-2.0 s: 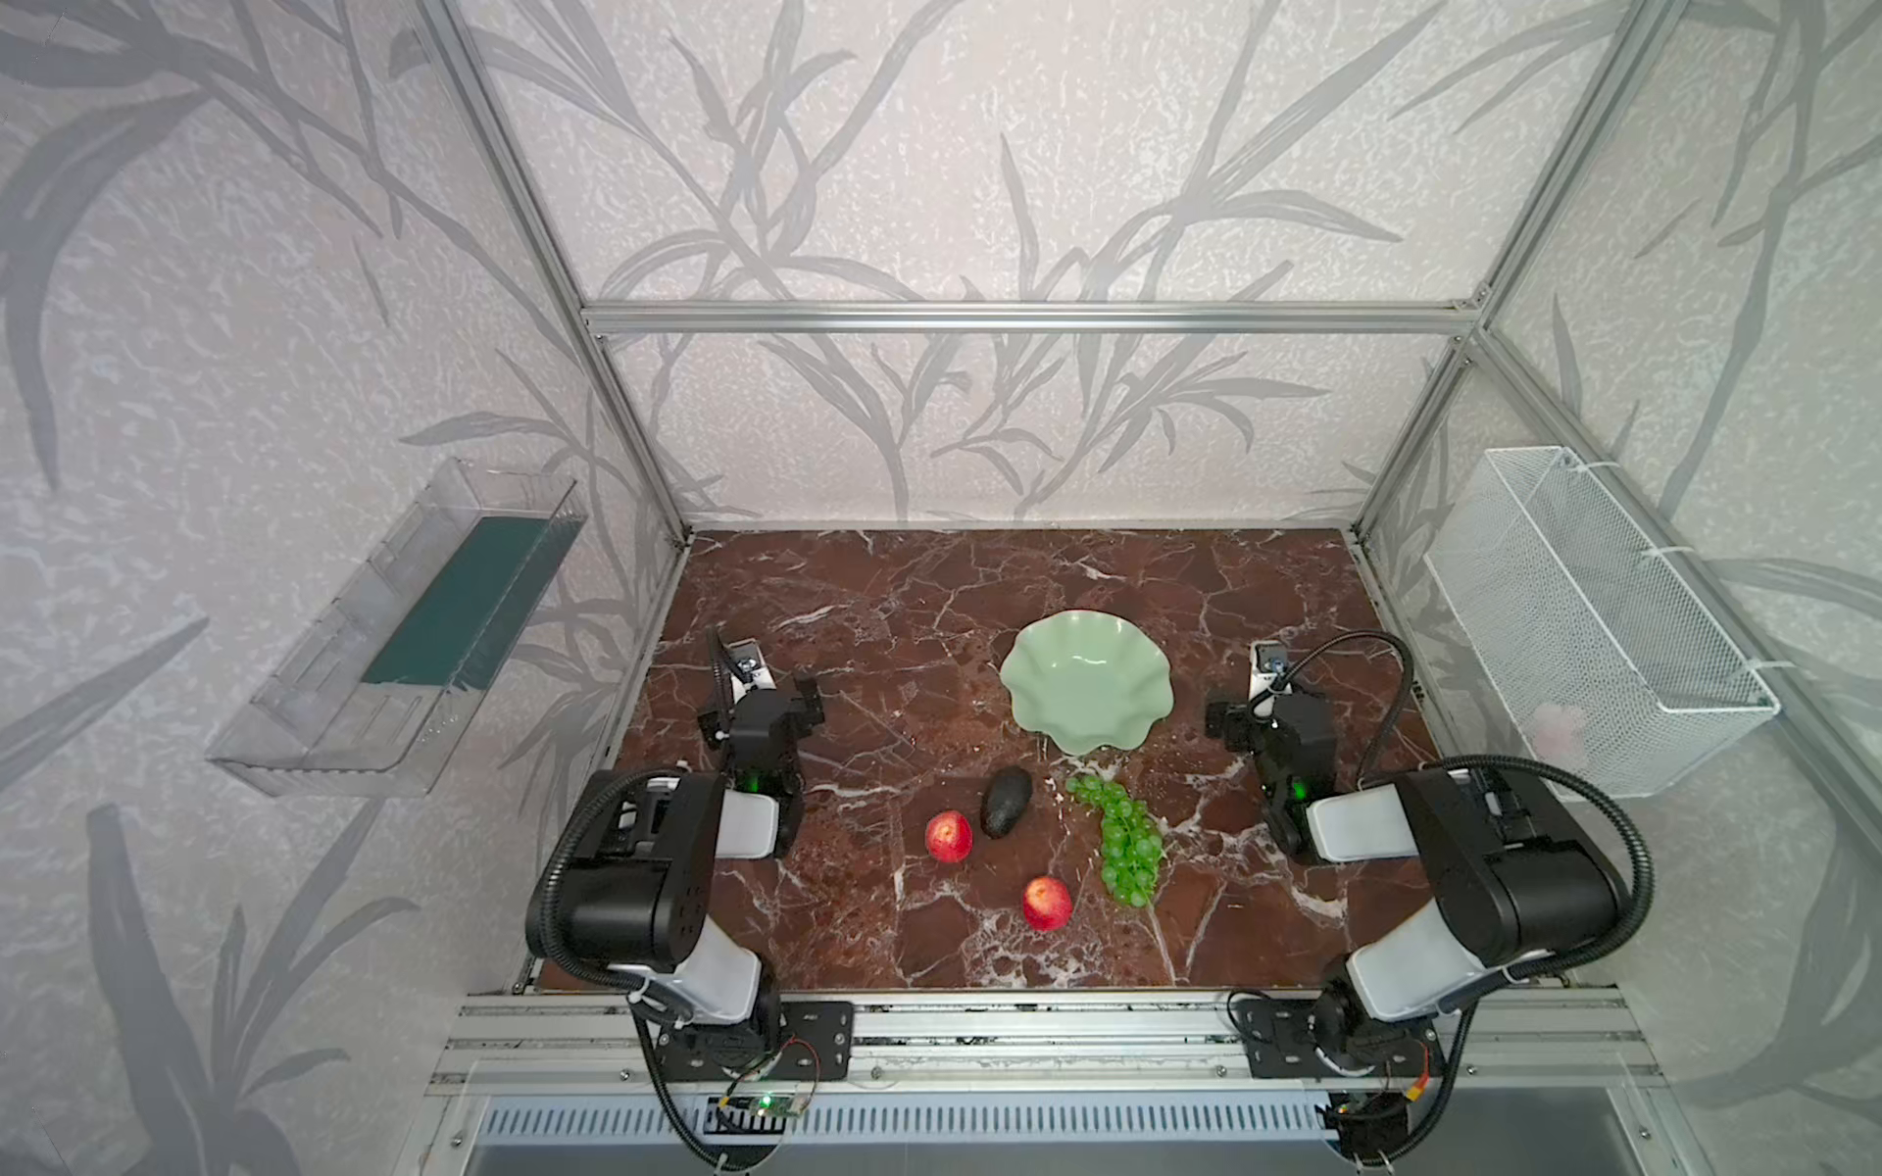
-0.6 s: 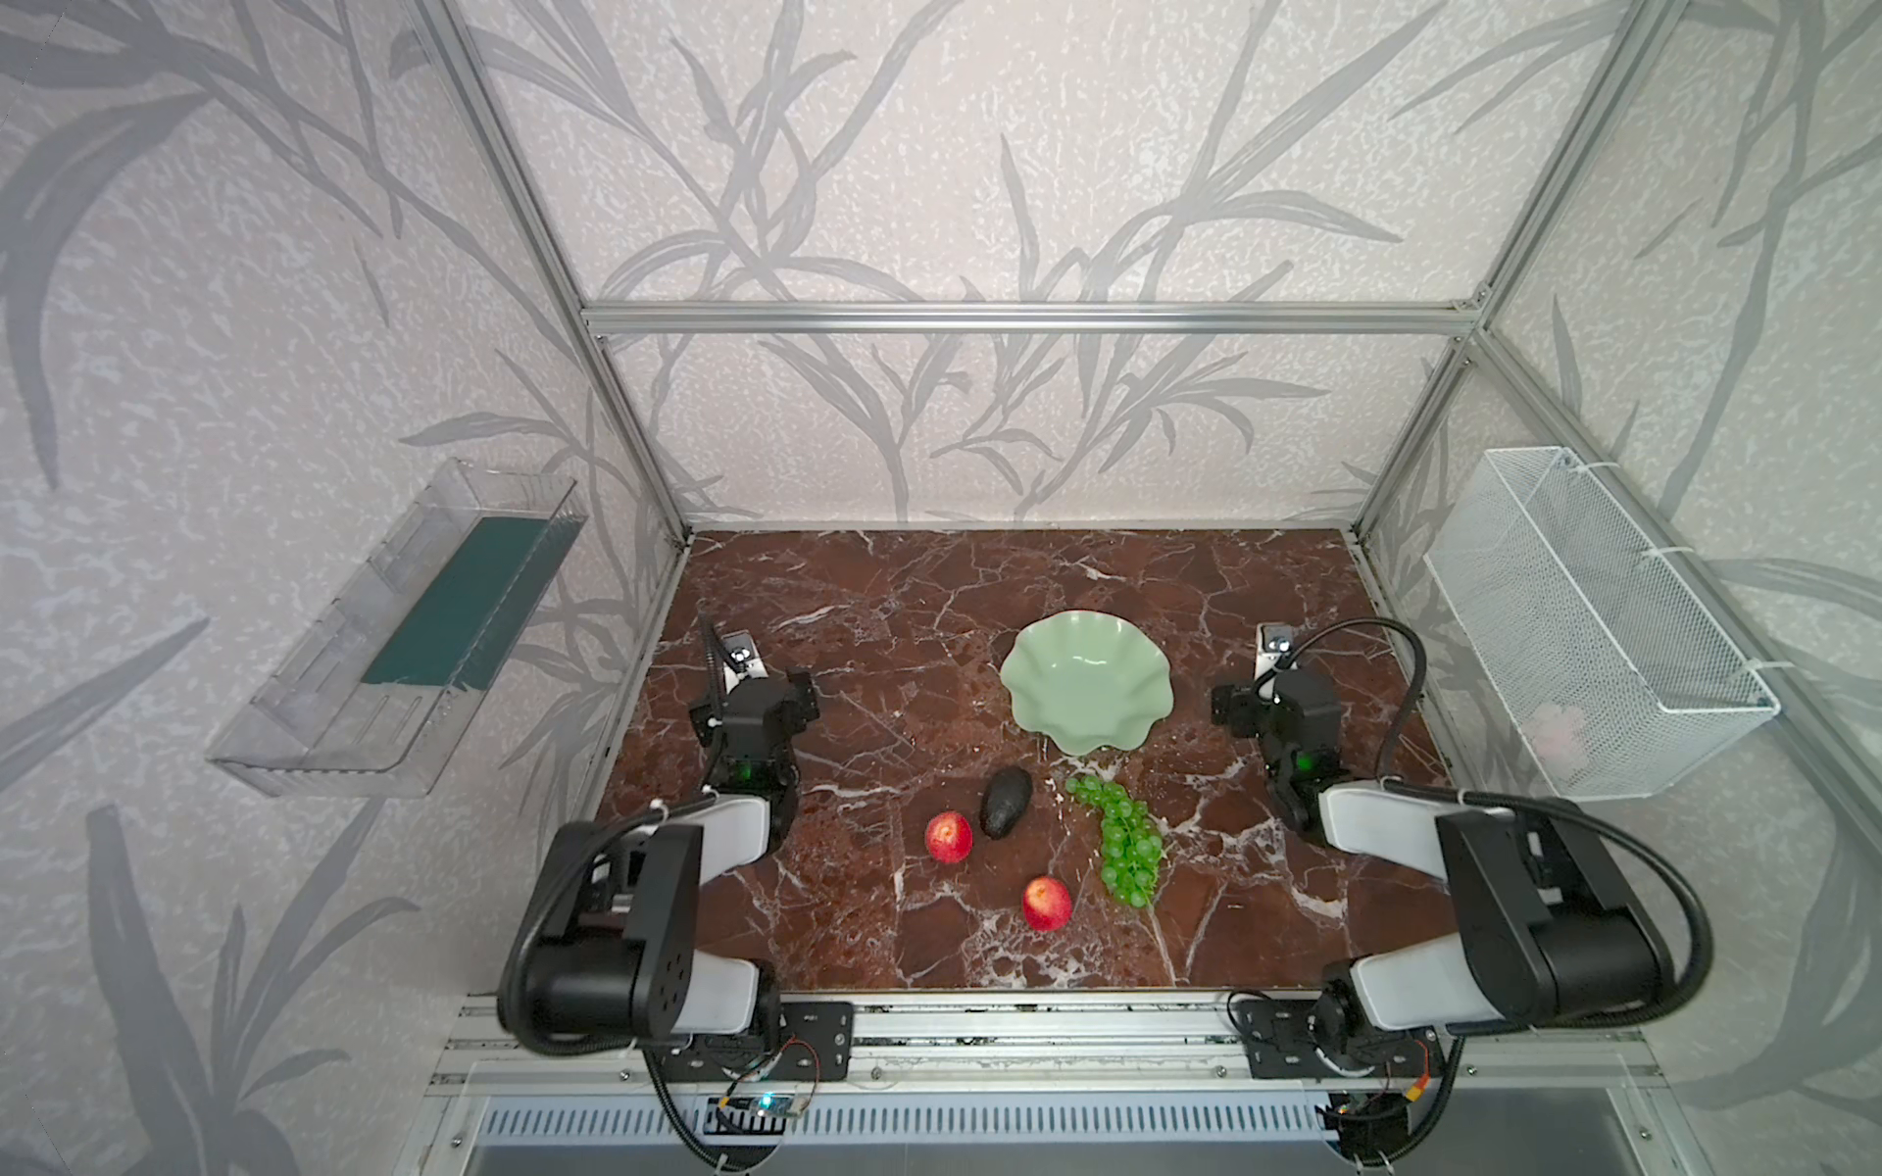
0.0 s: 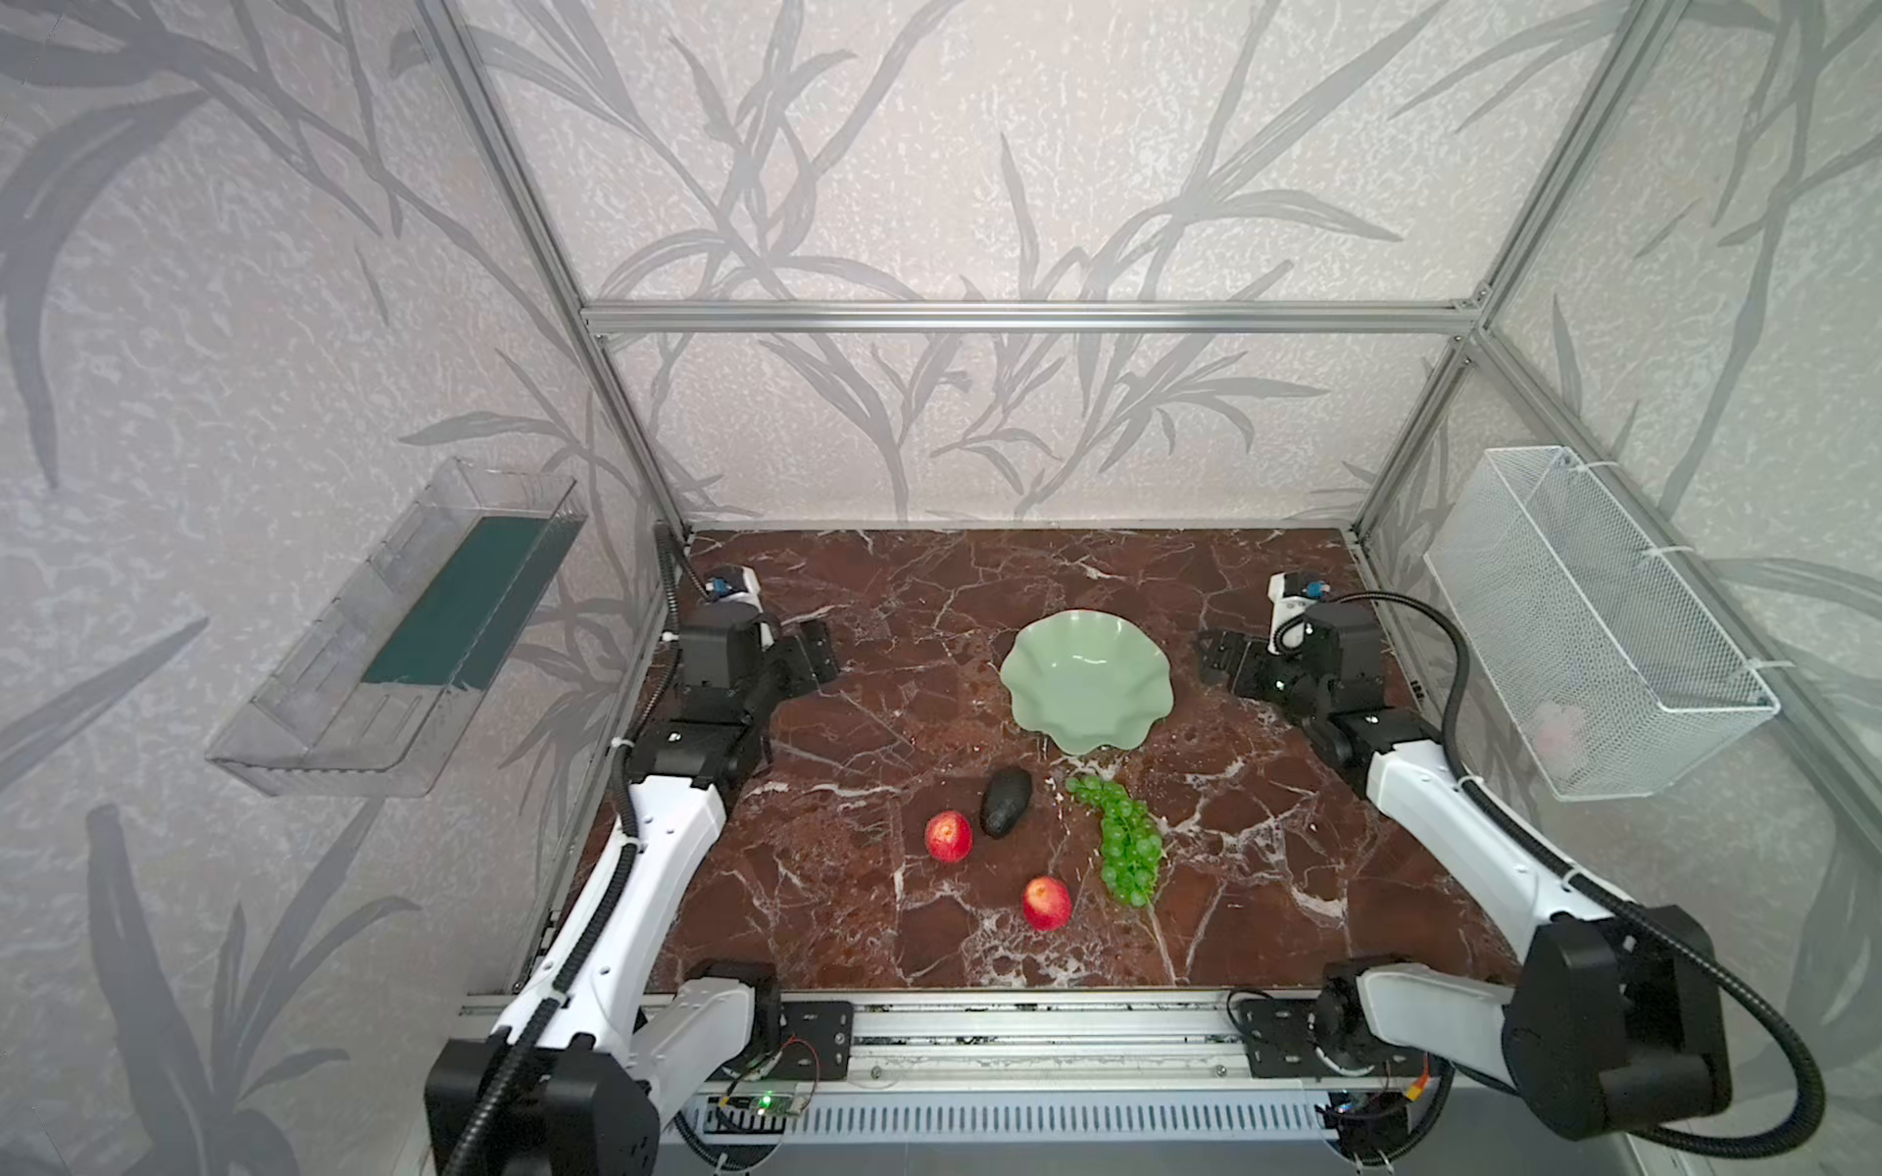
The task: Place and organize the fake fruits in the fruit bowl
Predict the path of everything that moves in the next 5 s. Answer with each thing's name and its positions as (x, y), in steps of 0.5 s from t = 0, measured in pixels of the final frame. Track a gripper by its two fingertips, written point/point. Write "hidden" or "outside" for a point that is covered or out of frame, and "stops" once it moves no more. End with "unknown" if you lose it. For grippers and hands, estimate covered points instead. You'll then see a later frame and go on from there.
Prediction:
dark avocado: (1006, 800) (1006, 800) (1006, 800) (1006, 796) (1008, 780) (1029, 729) (1049, 705) (1069, 681) stops
robot's left gripper: (765, 631)/(833, 618) (934, 725)/(994, 737) (986, 765)/(1042, 784) (986, 791)/(1033, 807) (993, 785)/(1027, 797) (1032, 707)/(1067, 721) (1069, 665)/(1102, 677) (1068, 665)/(1100, 675) (1062, 676)/(1094, 685) (1049, 668)/(1106, 681) (952, 665)/(1023, 680)

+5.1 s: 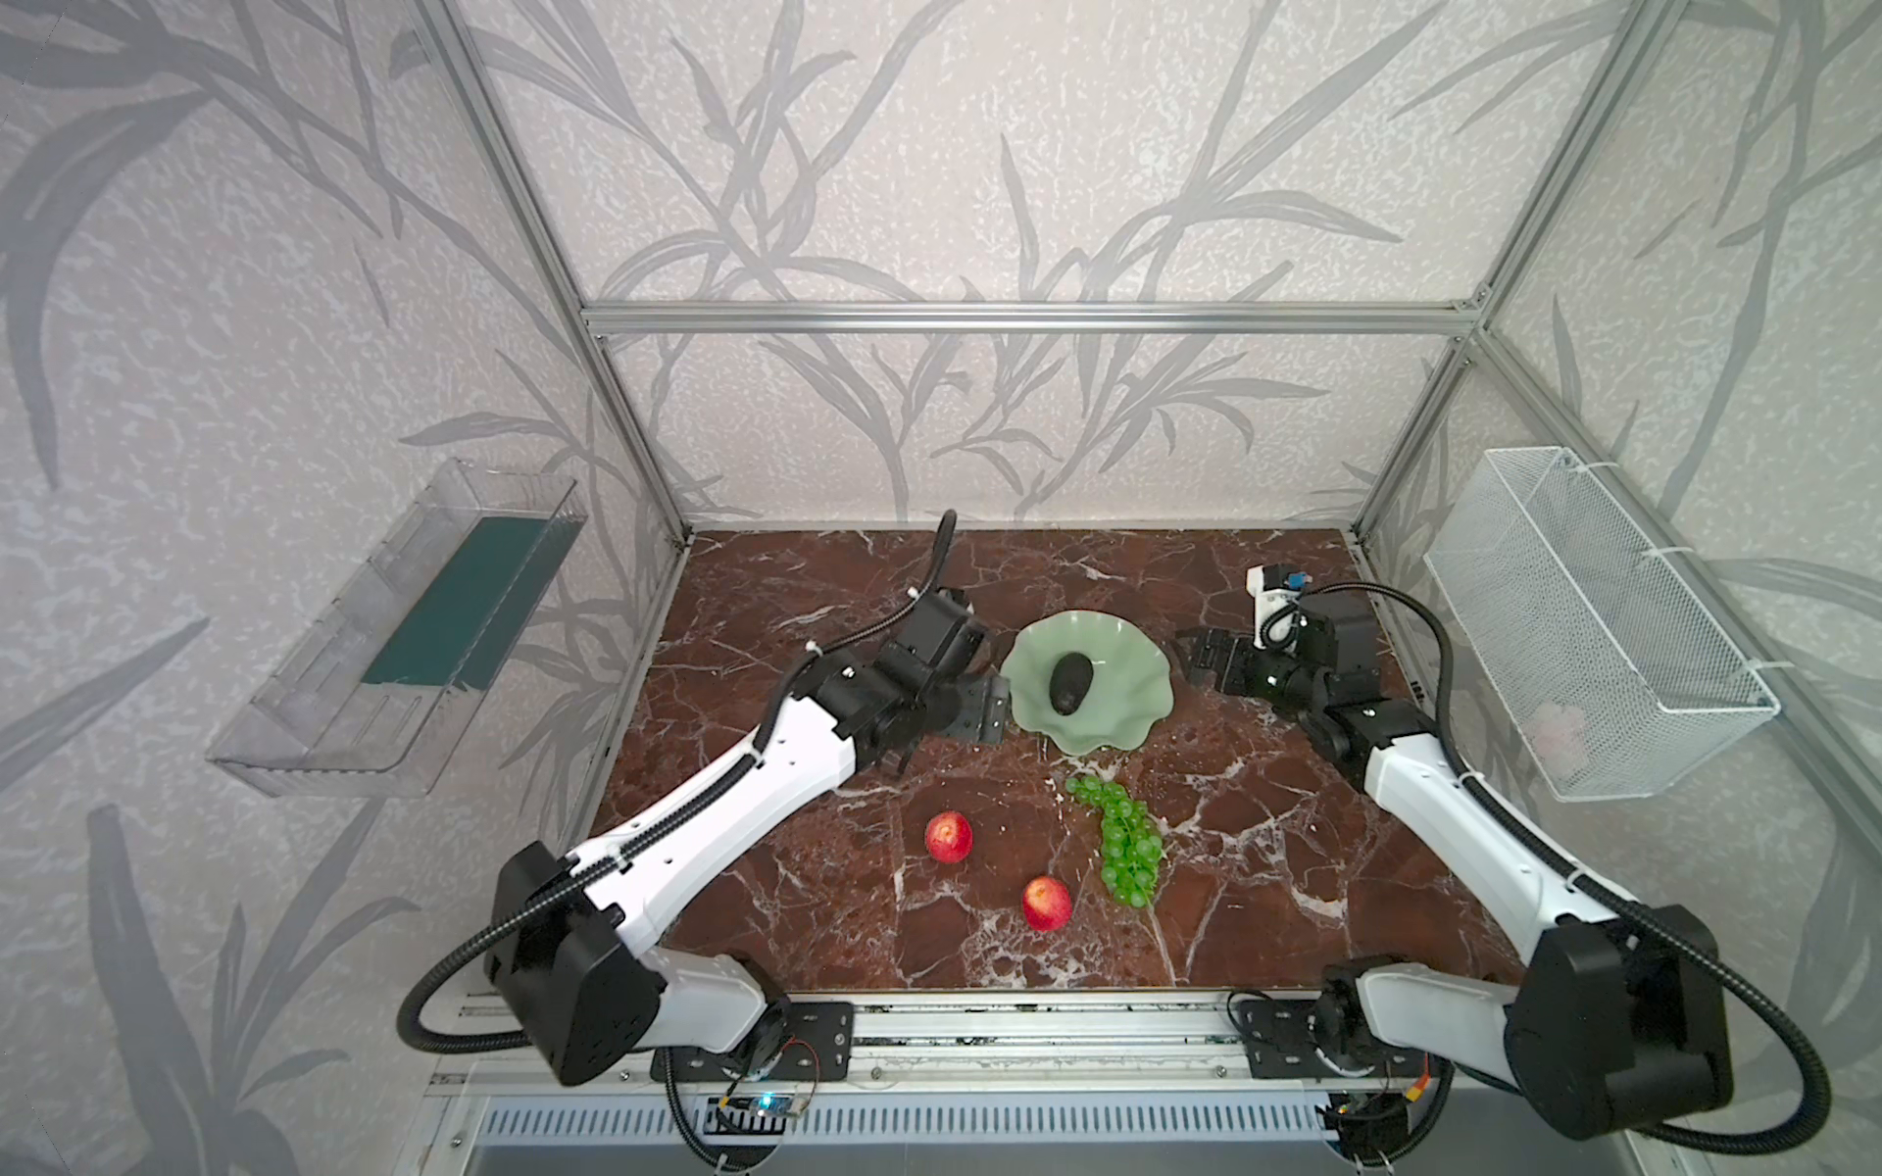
red apple: (947, 838) (947, 838) (947, 838) hidden hidden hidden hidden hidden hidden hidden (1100, 667)
robot's left gripper: (934, 693)/(1006, 709) (901, 804)/(970, 812) (916, 828)/(981, 837) (918, 837)/(974, 843) (923, 834)/(958, 839) (995, 702)/(1030, 711) (1085, 642)/(1116, 653) (1094, 674)/(1124, 686) (1089, 676)/(1125, 691) (1084, 675)/(1127, 691) (1065, 592)/(1121, 605)
robot's right gripper: (1171, 635)/(1231, 642) (1172, 632)/(1230, 640) (1173, 631)/(1232, 640) (1172, 636)/(1232, 645) (1174, 637)/(1234, 646) (1176, 639)/(1236, 647) (1189, 655)/(1252, 662) (1194, 658)/(1257, 665) (1196, 659)/(1260, 667) (1197, 668)/(1261, 675) (1146, 723)/(1205, 713)

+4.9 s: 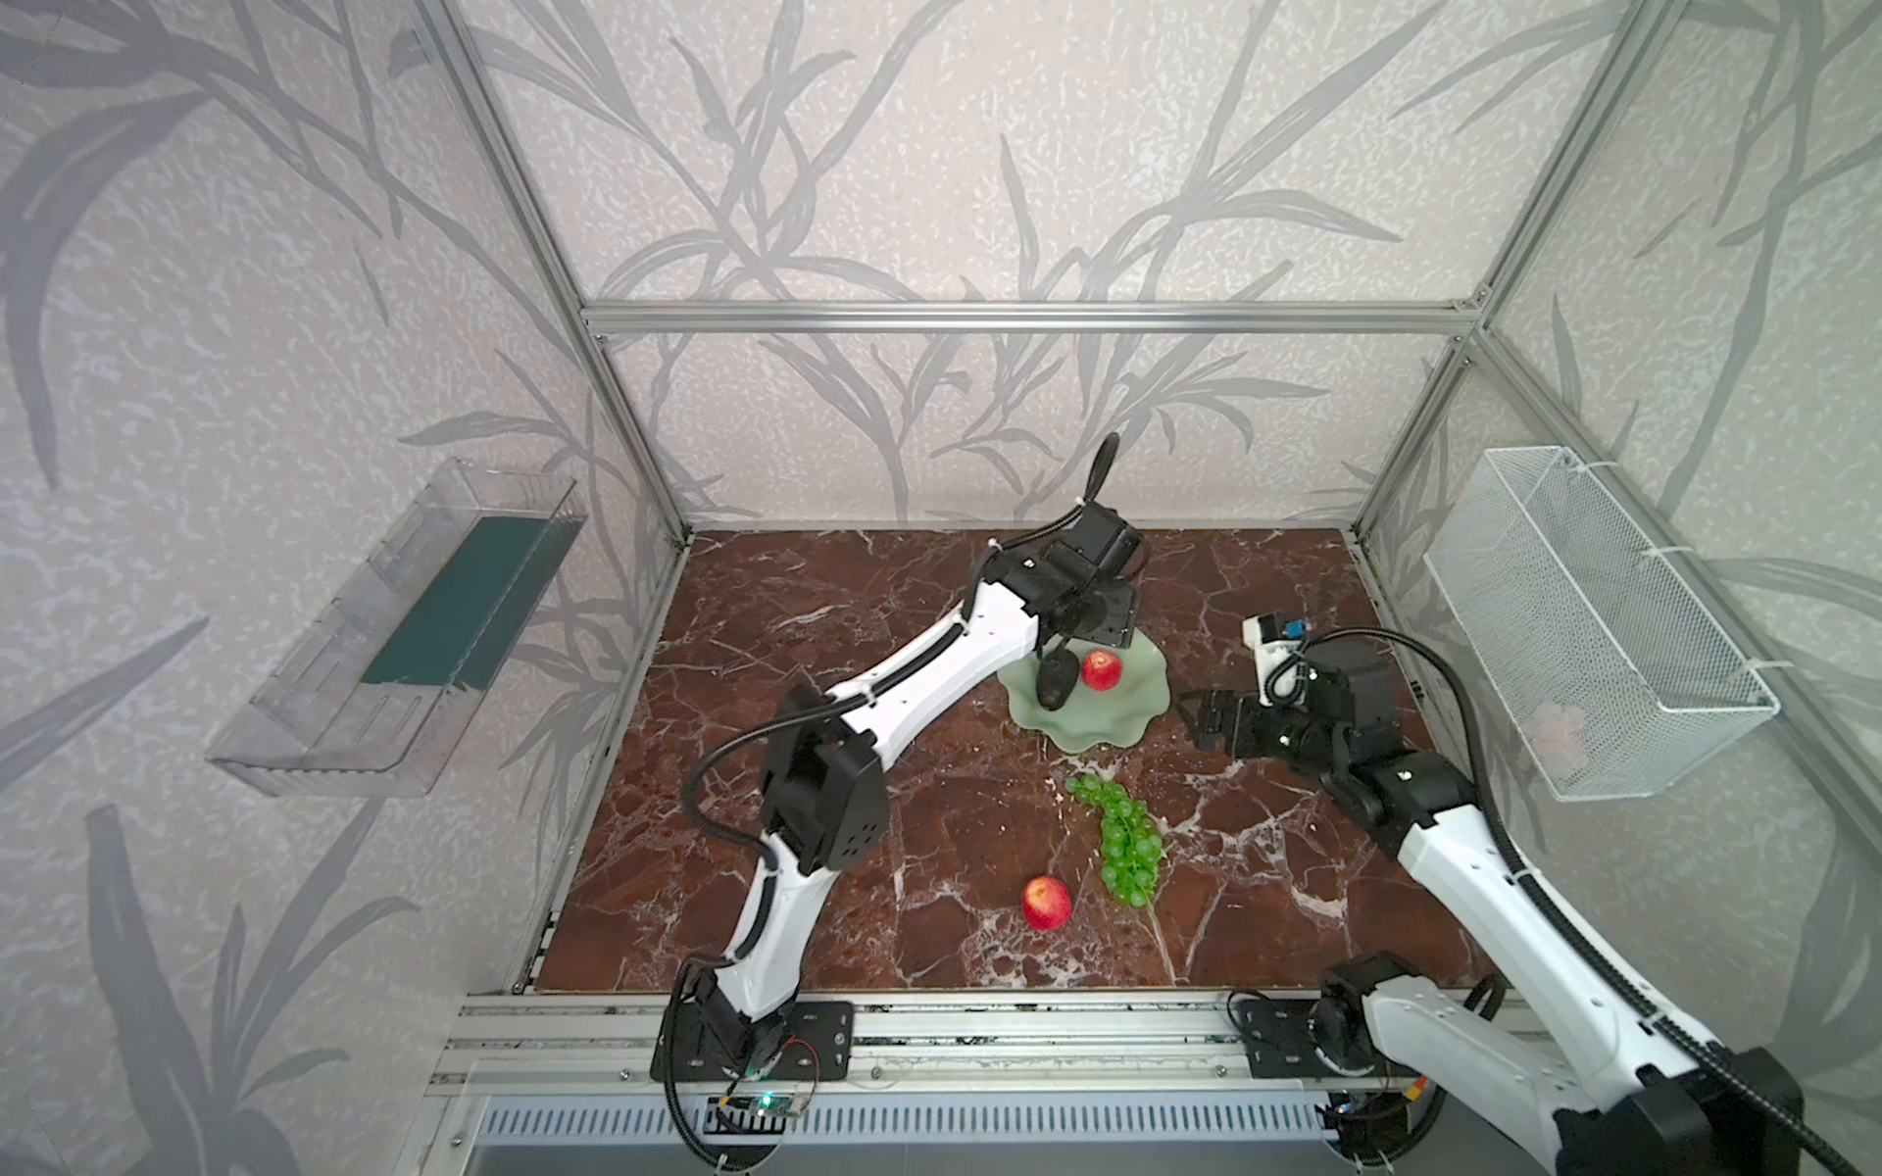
red apple: (1044, 903) (1044, 903) (1044, 903) hidden hidden hidden hidden hidden hidden (1076, 714) (1076, 714)
robot's left gripper: (1084, 611)/(1135, 625) (898, 656)/(972, 662) (781, 691)/(861, 675) stops
robot's right gripper: (1173, 699)/(1234, 697) (1069, 838)/(1123, 805) (1053, 892)/(1112, 855) (1015, 911)/(1070, 875) (1018, 913)/(1062, 883) (1028, 894)/(1061, 872) (1088, 700)/(1124, 690) (1080, 689)/(1112, 679) (1067, 700)/(1100, 689) (1065, 696)/(1111, 682) (1096, 821)/(1155, 789)

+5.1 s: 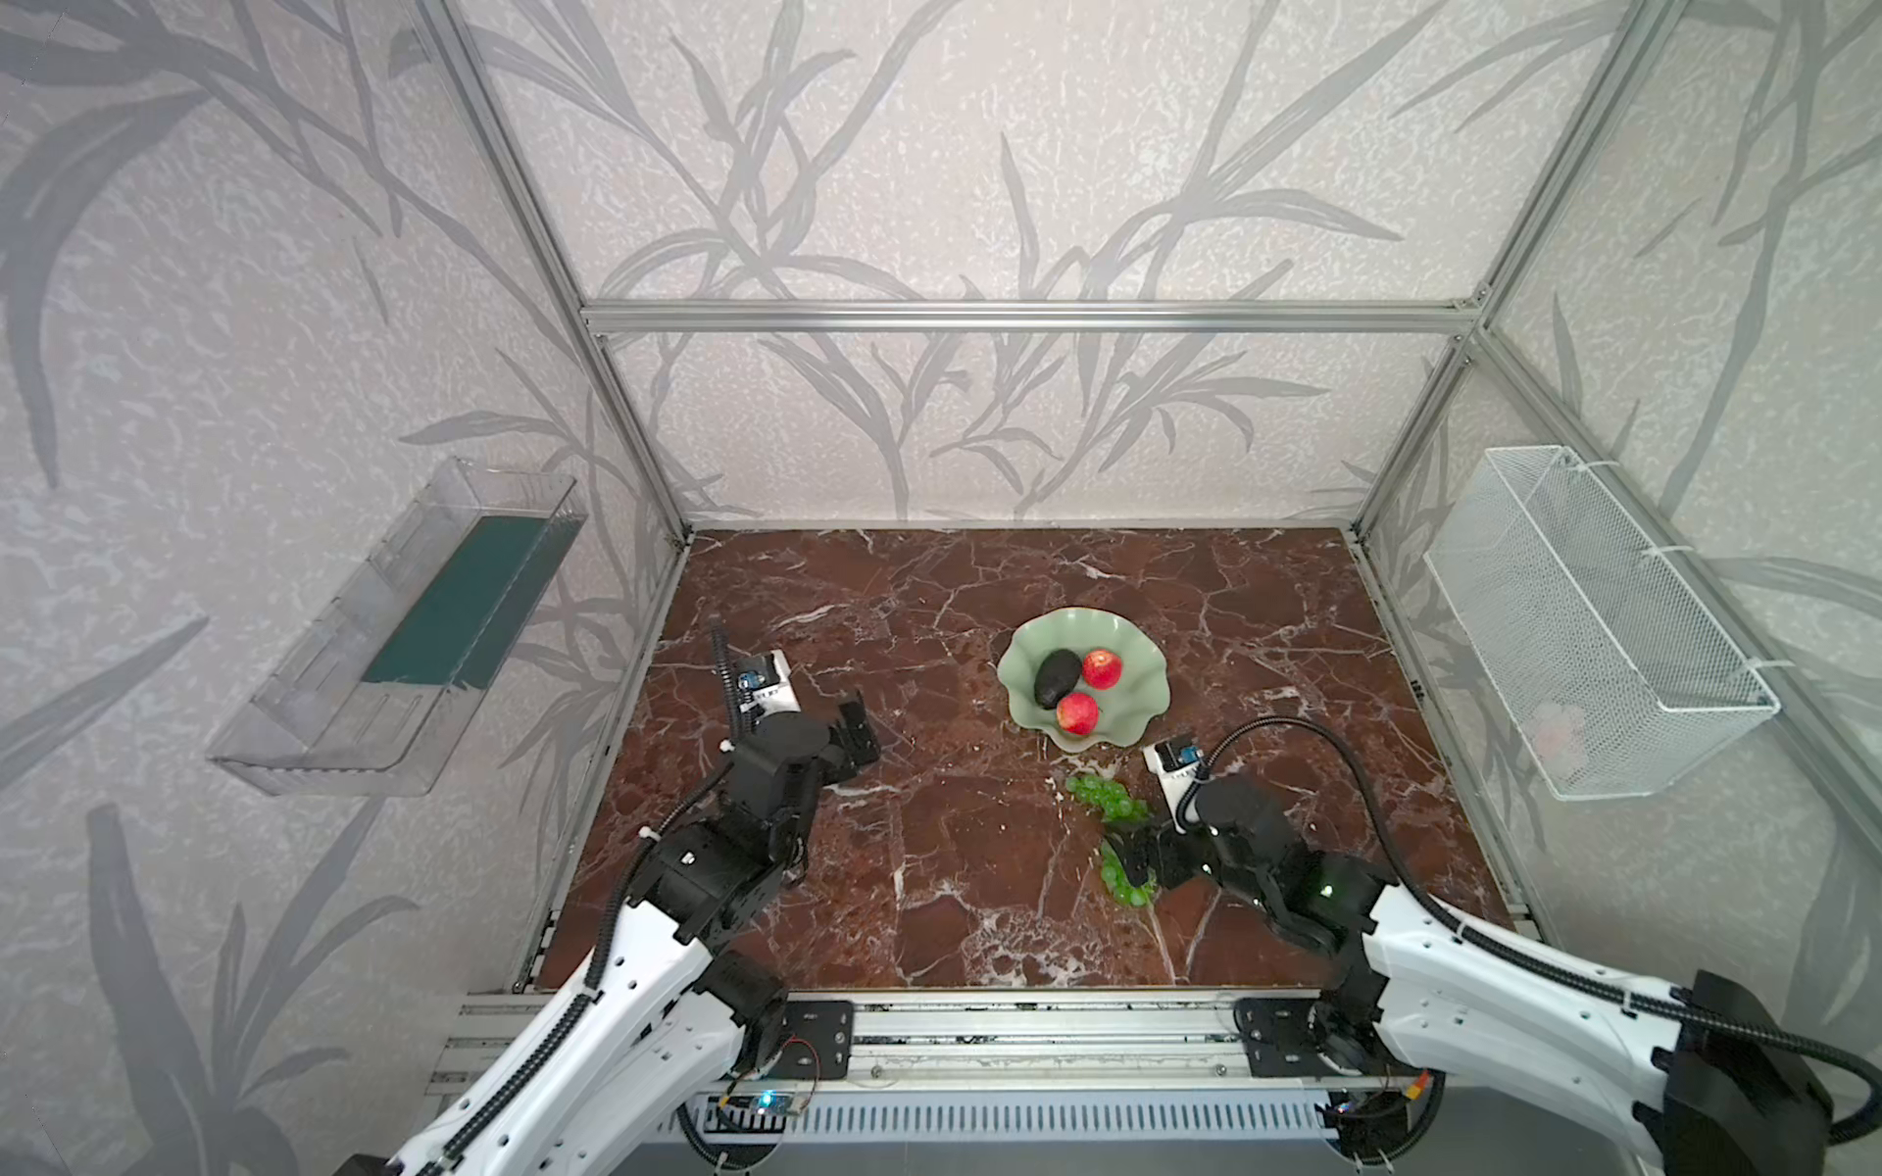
green grape bunch: (1123, 838) (1123, 838) (1125, 839) (1142, 848) (1197, 880) (1209, 882) (1209, 882) (1206, 874) (1199, 845) (1177, 770) (1136, 689)
robot's right gripper: (1103, 828)/(1162, 799) (1102, 832)/(1161, 814) (1104, 831)/(1144, 821) (1124, 817)/(1149, 811) (1172, 750)/(1201, 745) (1158, 807)/(1230, 799) (1170, 870)/(1245, 873) (1178, 872)/(1219, 877) (1181, 852)/(1204, 854) (1168, 752)/(1193, 750) (1111, 676)/(1137, 669)

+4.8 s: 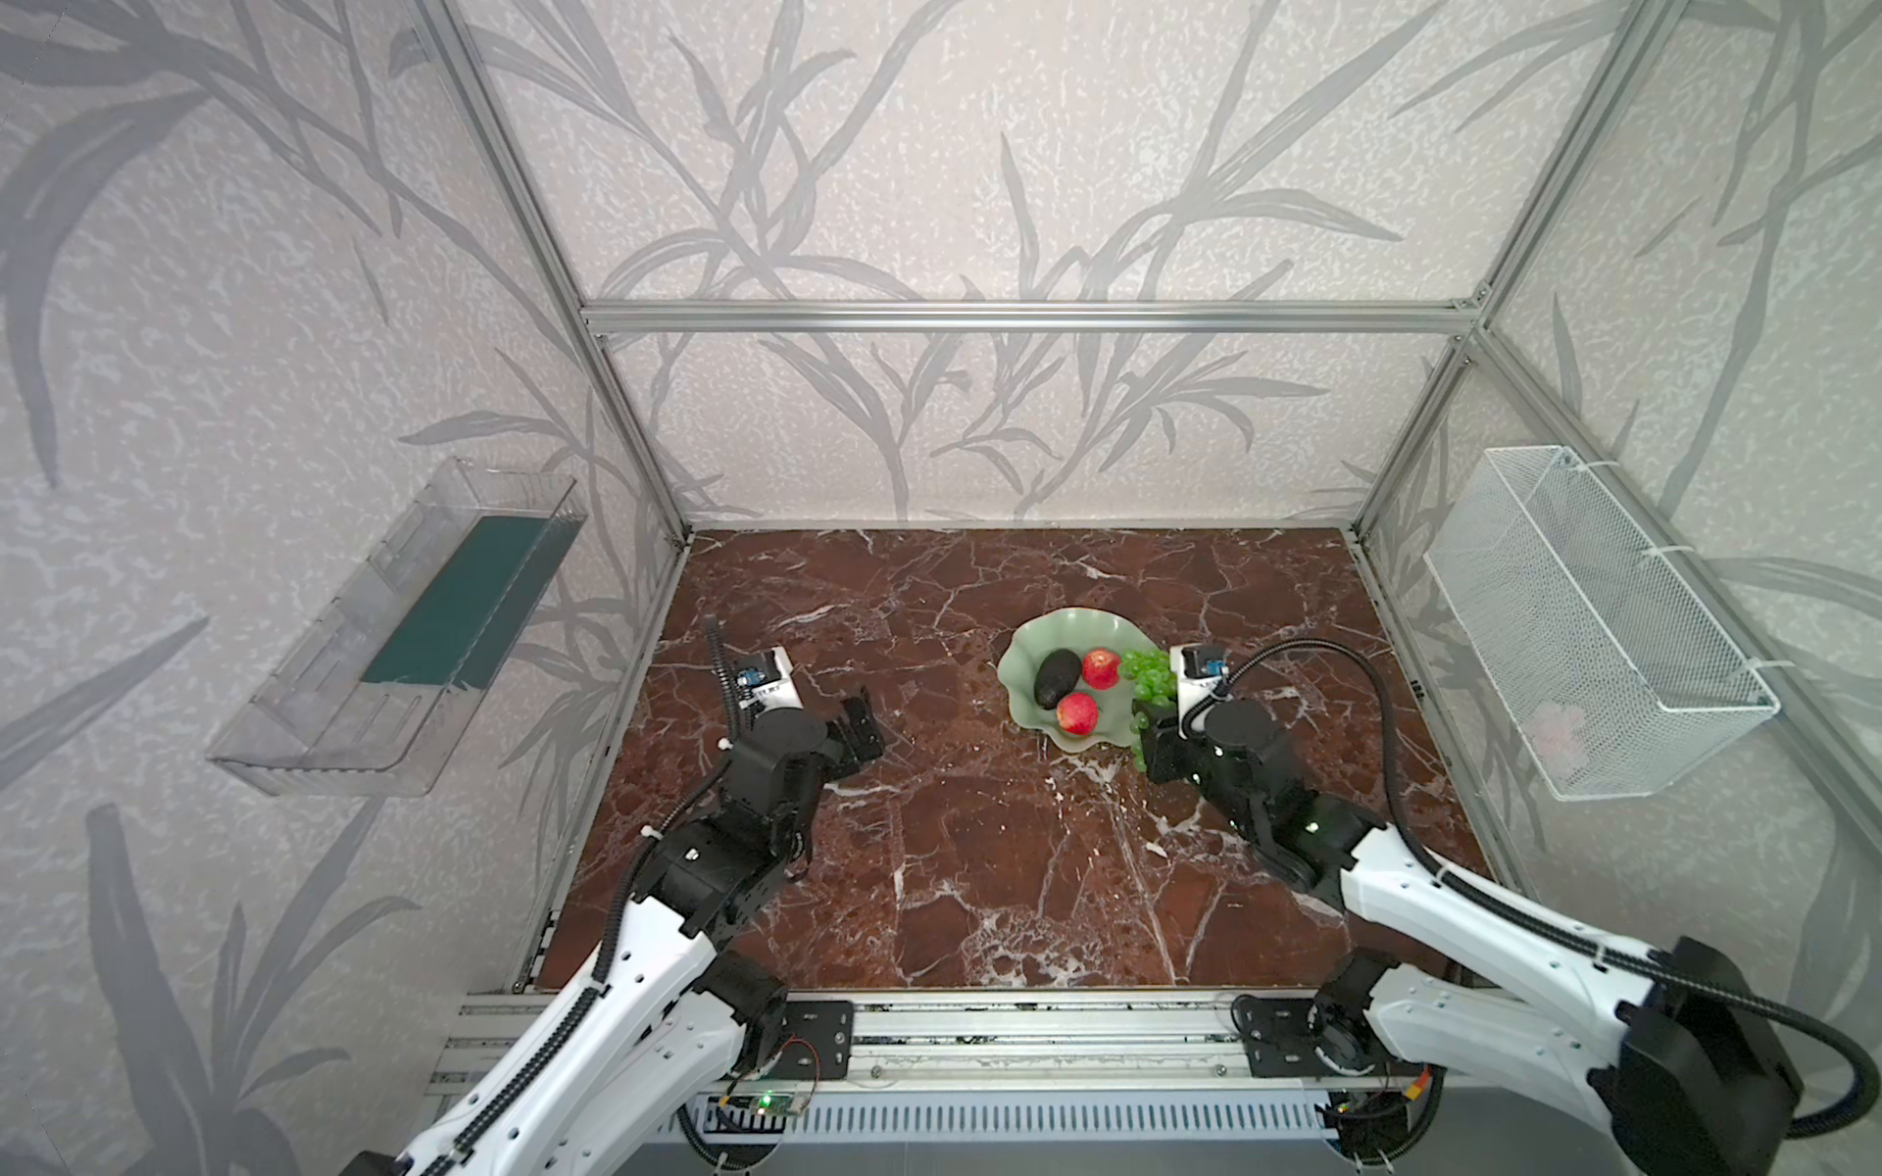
green grape bunch: (1153, 709) (1111, 659) (1101, 666) (1091, 679) stops
robot's left gripper: (792, 703)/(868, 687) (790, 703)/(867, 688) (789, 704)/(866, 689) (787, 706)/(864, 690) (746, 687)/(830, 670) (676, 715)/(754, 685) (710, 698)/(782, 681) (714, 669)/(786, 654) stops
robot's right gripper: (1134, 702)/(1161, 697) (1084, 648)/(1110, 641) (1075, 648)/(1103, 640) (1068, 668)/(1120, 654) (1099, 629)/(1169, 610) (1216, 693)/(1294, 689) (1207, 691)/(1280, 683) stops

